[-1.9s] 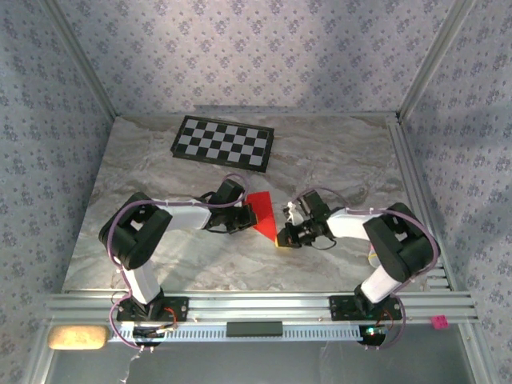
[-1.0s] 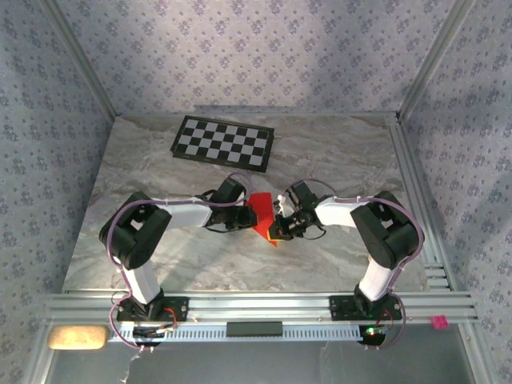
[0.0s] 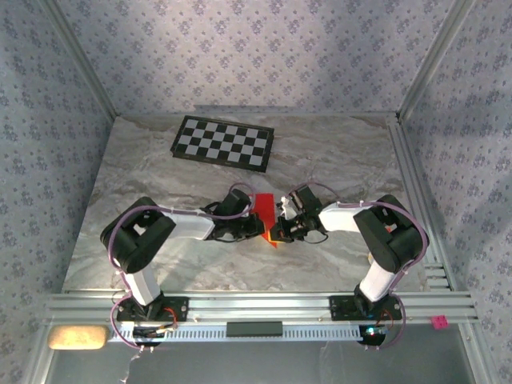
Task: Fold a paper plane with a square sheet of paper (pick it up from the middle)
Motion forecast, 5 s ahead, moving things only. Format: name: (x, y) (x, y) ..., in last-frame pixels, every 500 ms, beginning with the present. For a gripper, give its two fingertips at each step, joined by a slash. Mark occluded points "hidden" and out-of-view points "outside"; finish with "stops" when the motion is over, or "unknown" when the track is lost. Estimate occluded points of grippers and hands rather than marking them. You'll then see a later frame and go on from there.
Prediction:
robot's left gripper: (262, 231)/(263, 230) (246, 220)/(248, 219) (241, 213)/(245, 212) (236, 216)/(245, 211) (236, 216)/(246, 211) (237, 217)/(246, 211) (244, 218)/(250, 214) (247, 218)/(252, 215) (247, 219)/(252, 216) (247, 219)/(252, 216) (244, 215)/(251, 211)
robot's right gripper: (270, 240)/(270, 240) (270, 239)/(270, 239) (273, 227)/(278, 228) (273, 220)/(279, 221) (272, 222)/(278, 223) (272, 223)/(275, 224) (272, 221)/(276, 222) (270, 219)/(275, 221) (269, 220)/(273, 221) (267, 220)/(270, 221) (266, 222)/(269, 222)

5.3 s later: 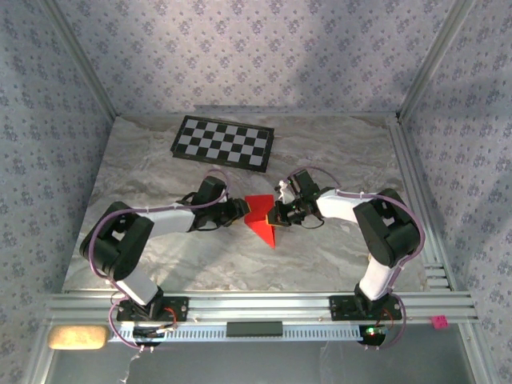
robot's left gripper: (241, 216)/(249, 211) (242, 217)/(250, 211) (244, 217)/(252, 211) (247, 216)/(251, 211) (250, 213)/(251, 211) (257, 211)/(257, 211) stops
robot's right gripper: (267, 222)/(267, 222) (267, 222)/(267, 222) (268, 220)/(268, 221) (269, 221)/(269, 221) (271, 220)/(271, 220) (282, 212)/(289, 213) (275, 236)/(283, 231) (270, 236)/(278, 229) (269, 232)/(274, 227) stops

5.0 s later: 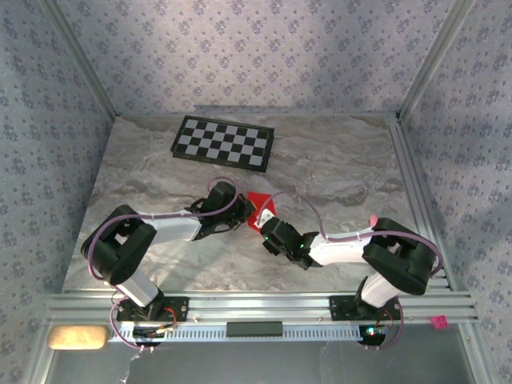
robot's left gripper: (254, 210)/(255, 209) (254, 210)/(255, 209) (247, 210)/(255, 201) (238, 210)/(247, 201) (240, 210)/(245, 204) (245, 214)/(247, 211) (255, 209)/(256, 208) (257, 212)/(258, 211) (259, 211)/(261, 209) stops

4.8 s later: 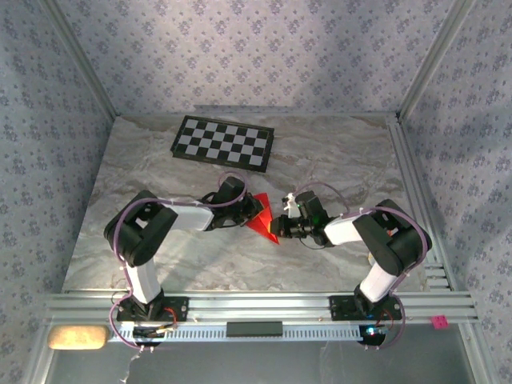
robot's right gripper: (269, 228)/(269, 228) (269, 228)/(269, 228) (270, 228)/(270, 228) (270, 228)/(270, 228) (270, 228)/(270, 228) (272, 231)/(273, 231) (273, 235)/(274, 235) (274, 237)/(275, 238) (276, 239)/(277, 239) (278, 243)/(279, 243) (279, 244)/(282, 245)

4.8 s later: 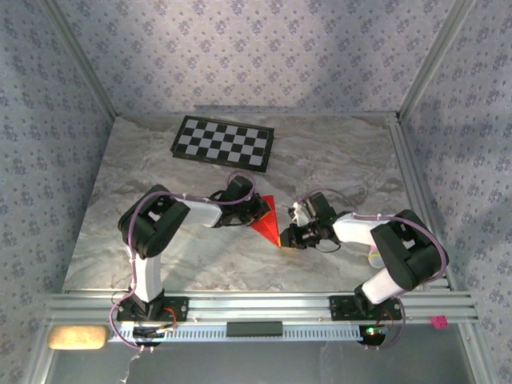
robot's right gripper: (279, 244)/(282, 245) (278, 244)/(282, 245) (280, 244)/(282, 245) (279, 238)/(282, 238) (269, 232)/(270, 232) (271, 238)/(272, 238) (273, 241)/(273, 241) (277, 244)/(277, 244) (283, 246)/(283, 246) (271, 230)/(272, 230) (271, 233)/(271, 233)

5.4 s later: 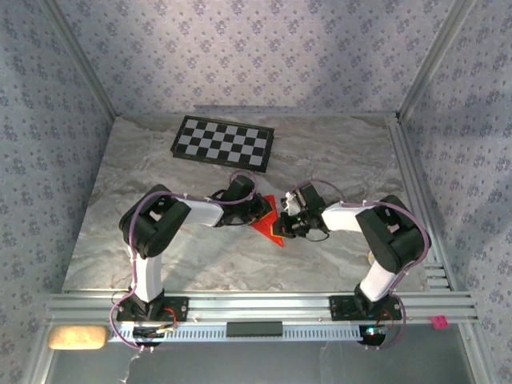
robot's left gripper: (269, 211)/(271, 210) (273, 211)/(273, 210) (272, 218)/(273, 217) (272, 217)/(273, 217) (272, 217)/(273, 216) (265, 210)/(266, 209) (257, 200)/(258, 200) (252, 197)/(252, 197) (246, 191)/(247, 190) (267, 208)/(268, 208) (264, 213)/(265, 213)

